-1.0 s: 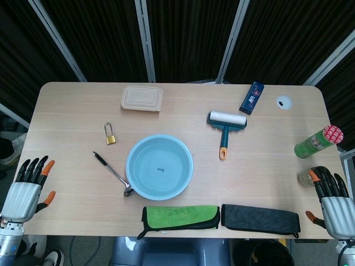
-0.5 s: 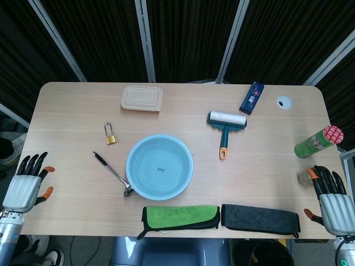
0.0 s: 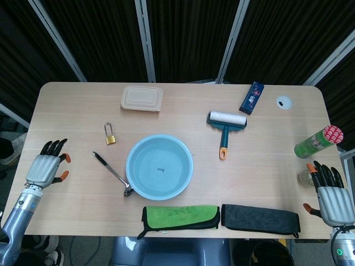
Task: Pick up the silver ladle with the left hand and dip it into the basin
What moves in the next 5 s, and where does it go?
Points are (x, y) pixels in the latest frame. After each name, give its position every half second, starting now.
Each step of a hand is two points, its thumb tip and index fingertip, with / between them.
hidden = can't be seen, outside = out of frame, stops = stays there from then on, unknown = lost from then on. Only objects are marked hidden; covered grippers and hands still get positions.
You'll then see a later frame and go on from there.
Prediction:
silver ladle with black handle: (114, 174) (114, 174) (114, 174) (114, 174) (113, 175) (112, 176) (112, 177) (112, 177) (112, 177) (111, 177) (108, 182)
left robot hand: (68, 172)/(69, 161) (96, 173)/(100, 163) (97, 173)/(101, 163) (103, 173)/(107, 163) (105, 175)/(109, 165) (104, 177)/(106, 169) (102, 175)/(104, 168) (104, 173)/(106, 167) (107, 174)/(109, 170) (104, 173)/(105, 170) (99, 179)/(100, 175)
right robot hand: (305, 205)/(308, 164) (309, 202)/(314, 162) (311, 202)/(317, 161) (312, 201)/(319, 160) (313, 201)/(321, 160) (314, 201)/(322, 160) (314, 201)/(321, 160) (313, 201)/(321, 160) (316, 200)/(325, 160) stops

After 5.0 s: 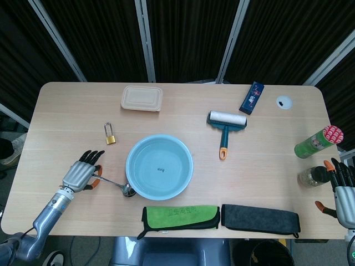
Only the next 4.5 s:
silver ladle with black handle: (108, 182) (105, 189) (109, 203) (118, 202) (118, 187) (124, 174) (136, 171) (141, 171) (135, 167) (131, 165)
left robot hand: (99, 179)/(100, 175) (94, 187)/(95, 183) (98, 199)/(99, 196) (105, 197)/(106, 194) (106, 183)/(108, 179) (112, 170)/(113, 166) (124, 167)/(126, 164) (128, 166)/(130, 164) (122, 164)/(124, 161) (119, 161)/(120, 158)
right robot hand: (316, 202)/(325, 161) (317, 205)/(327, 164) (318, 208)/(328, 166) (320, 209)/(331, 167) (321, 207)/(332, 166) (320, 205)/(330, 164) stops

